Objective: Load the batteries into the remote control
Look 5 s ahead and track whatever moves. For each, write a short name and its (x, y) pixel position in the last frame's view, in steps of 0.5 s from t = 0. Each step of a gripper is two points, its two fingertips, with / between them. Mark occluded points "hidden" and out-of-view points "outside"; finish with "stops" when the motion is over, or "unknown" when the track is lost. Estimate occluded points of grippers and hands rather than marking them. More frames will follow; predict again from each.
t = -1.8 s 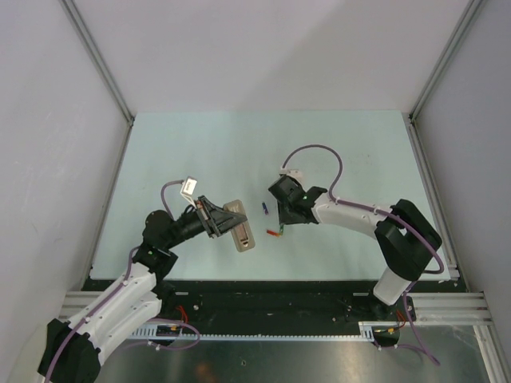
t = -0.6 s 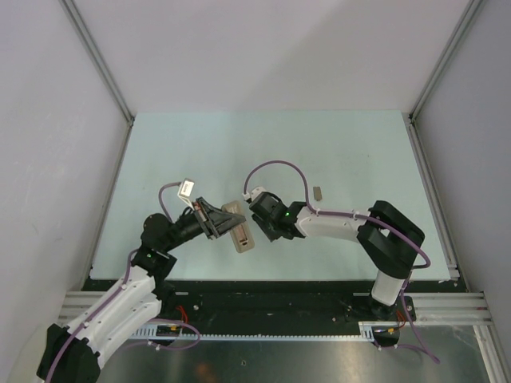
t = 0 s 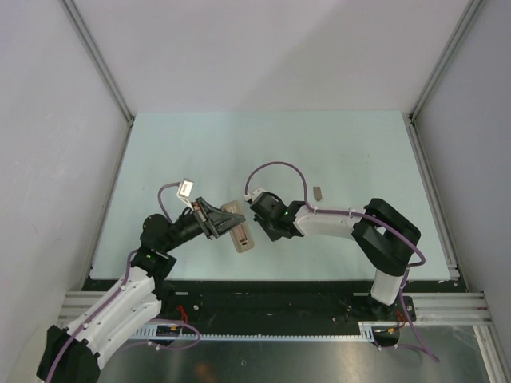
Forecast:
robot's right gripper: (273, 233)/(275, 231) (274, 229)/(275, 228) (272, 233)/(276, 229) (268, 230)/(279, 220) (277, 215)/(288, 214) (278, 222)/(286, 222) (284, 225)/(285, 225) (282, 216)/(282, 216) (283, 208)/(283, 208) (280, 214)/(281, 212) (281, 213)/(284, 206)

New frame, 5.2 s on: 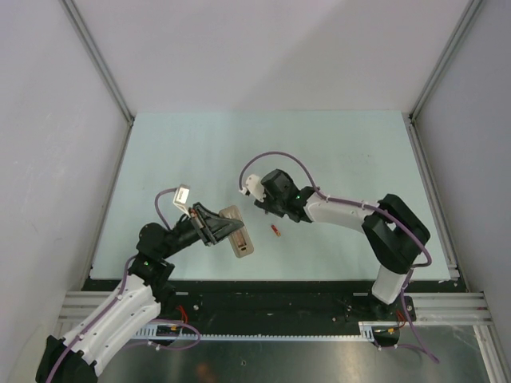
robot's right gripper: (275, 206)/(279, 198) (285, 188)/(297, 185) (280, 192)/(297, 194) (282, 190)/(302, 196) (285, 204)/(294, 206) (287, 216)/(297, 217) (280, 219)/(291, 219) (292, 207)/(299, 209) (271, 205)/(289, 211) (281, 209)/(302, 213) (278, 207)/(299, 210)

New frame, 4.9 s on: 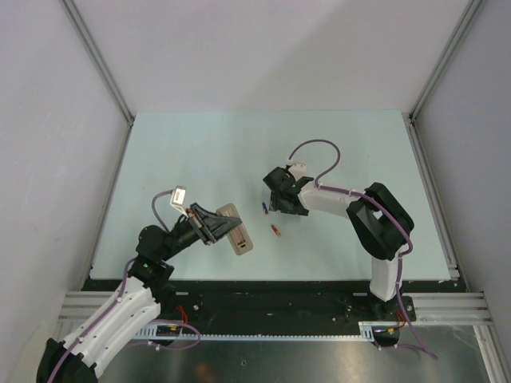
robot's right gripper: (279, 207)/(299, 210) (277, 204)/(295, 208) (278, 204)/(295, 207) (278, 204)/(294, 207) (278, 205)/(294, 208) (281, 207)/(293, 209) (283, 204)/(295, 202) (280, 217)/(284, 206) (280, 216)/(283, 205) (278, 222)/(280, 212) (279, 224)/(281, 213)

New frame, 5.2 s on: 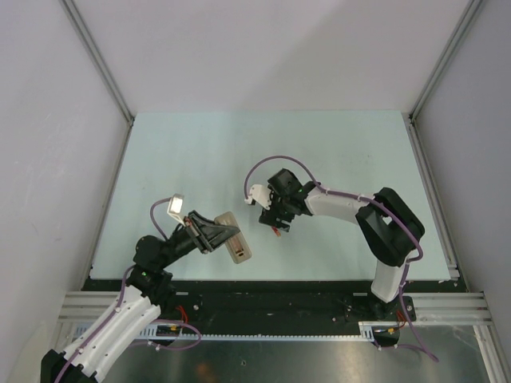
beige remote control: (232, 238) (232, 238) (232, 238) (232, 238) (233, 239) (233, 239) (234, 239) (239, 229) (243, 220) stops
robot's left gripper: (237, 225)/(238, 226) (237, 225)/(238, 226) (237, 225)/(238, 226) (237, 225)/(238, 227) (237, 226)/(238, 228) (238, 227)/(239, 228) (238, 228)/(238, 229) (238, 227)/(239, 229) (243, 205)/(245, 205) (249, 203)/(251, 202) (249, 205)/(251, 205)
robot's right gripper: (277, 226)/(282, 206) (268, 205)/(280, 182) (266, 181)/(287, 182) (276, 212)/(286, 215) (277, 221)/(286, 225) (277, 220)/(283, 223) (280, 220)/(281, 221) (285, 221)/(285, 221) (278, 225)/(278, 225) (257, 244)/(257, 244) (256, 236)/(256, 236)

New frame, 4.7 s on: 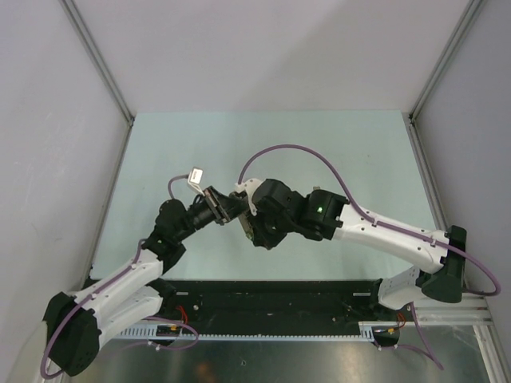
green battery: hidden hidden (248, 225) (245, 222) (244, 221) (244, 218) (243, 217) (242, 217) (241, 216) hidden hidden
robot's right gripper: (256, 241)/(256, 241) (256, 233)/(256, 233) (253, 232)/(253, 232) (250, 228)/(250, 228) (248, 226)/(248, 226) (248, 225)/(248, 225) (246, 222)/(246, 222) (244, 223)/(244, 223) (242, 222)/(243, 222) (239, 223)/(243, 221) (236, 223)/(240, 221)

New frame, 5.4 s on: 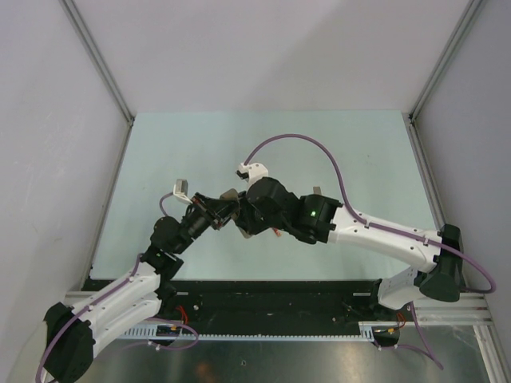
beige remote control: (237, 213) (243, 216) (245, 218) (248, 219) (248, 217) (247, 217) (249, 217) stops
robot's left gripper: (243, 201)/(243, 199) (246, 202)/(246, 201) (250, 207)/(249, 205) (250, 207)/(250, 205) (250, 206)/(250, 204) (250, 205)/(249, 203) (252, 206)/(252, 204) stops
robot's right gripper: (239, 221)/(240, 220) (241, 216)/(243, 216) (244, 221)/(246, 220) (246, 224)/(251, 222) (253, 221)/(260, 217) (257, 218)/(265, 215) (260, 215)/(270, 210) (253, 221)/(262, 216) (251, 220)/(259, 216) (251, 221)/(256, 218) (250, 222)/(256, 219)

